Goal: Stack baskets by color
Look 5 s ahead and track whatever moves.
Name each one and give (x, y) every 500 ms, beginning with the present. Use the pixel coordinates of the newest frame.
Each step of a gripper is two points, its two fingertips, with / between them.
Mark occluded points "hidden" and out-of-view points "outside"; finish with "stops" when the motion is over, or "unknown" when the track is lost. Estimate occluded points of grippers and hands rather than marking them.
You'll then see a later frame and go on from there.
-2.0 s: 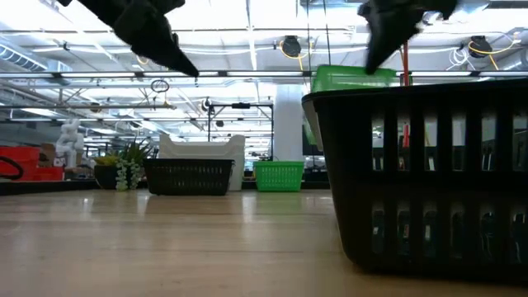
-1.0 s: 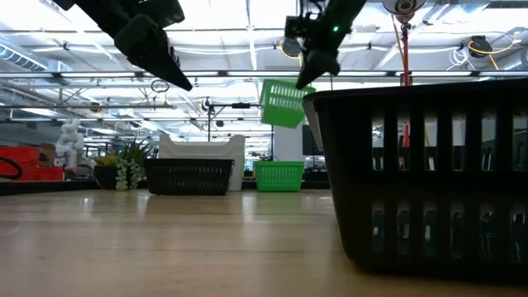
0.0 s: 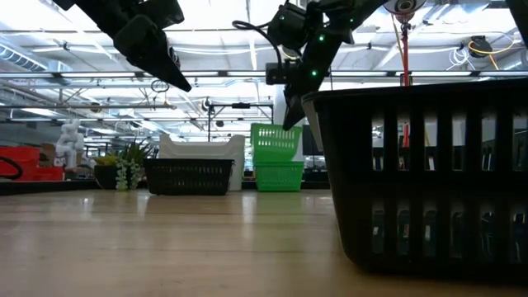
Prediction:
green plastic basket: (276, 144) (278, 152) (277, 173) stops
black plastic basket: (436, 177) (436, 177) (436, 177) (436, 177) (436, 177) (436, 177) (436, 177) (461, 177) (460, 177) (445, 161) (381, 132)
robot's left gripper: (191, 90)/(190, 89) (191, 90)/(190, 89) (193, 88)/(192, 86) (219, 76)/(216, 75) (254, 35)/(245, 31) (270, 59)/(240, 62) (329, 93)/(298, 110) (360, 142)/(328, 165) (387, 117)/(355, 142) (378, 124)/(374, 127) (349, 50)/(349, 50)
robot's right gripper: (288, 126)/(288, 126) (289, 135)/(289, 135) (288, 131)/(288, 126) (316, 81)/(316, 81) (378, 77)/(374, 81) (390, 75)/(383, 79) (392, 77)/(385, 81) stops

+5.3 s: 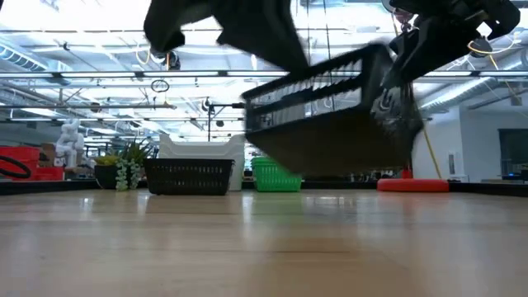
black plastic basket: (335, 114) (274, 99) (219, 83) (194, 107) (192, 139) (191, 151) (190, 164) (190, 173) stops
robot's left gripper: (311, 69)/(311, 70) (273, 62)/(273, 62) (212, 53)/(212, 53) (194, 84)/(194, 84) (197, 119)/(197, 119) (198, 130)/(198, 134) (206, 107)/(205, 117) (190, 36)/(193, 38) (175, 13)/(176, 9) (179, 11)/(179, 11) (181, 52)/(180, 52)
robot's right gripper: (394, 80)/(387, 83) (394, 80)/(387, 83) (394, 80)/(387, 83) (394, 80)/(387, 83) (394, 80)/(387, 83) (394, 80)/(387, 83) (394, 80)/(386, 83) (380, 65)/(374, 68) (378, 25)/(377, 26) (401, 16)/(401, 16) (411, 29)/(411, 29)

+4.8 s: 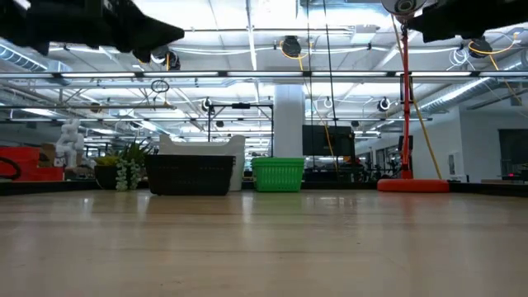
robot's left gripper: (183, 30)/(183, 30) (172, 68)/(172, 68) (168, 75)/(167, 74) (163, 84)/(163, 84) (166, 72)/(166, 72) (164, 63)/(164, 63) (158, 47)/(158, 47) (157, 54)/(157, 54) (154, 60)/(154, 60) (144, 55)/(144, 54) (130, 62)/(130, 62)
robot's right gripper: (411, 17)/(411, 17) (413, 56)/(413, 56) (420, 70)/(420, 70) (420, 76)/(420, 76) (422, 76)/(422, 76) (426, 66)/(426, 66) (424, 57)/(424, 57) (413, 78)/(413, 78) stops

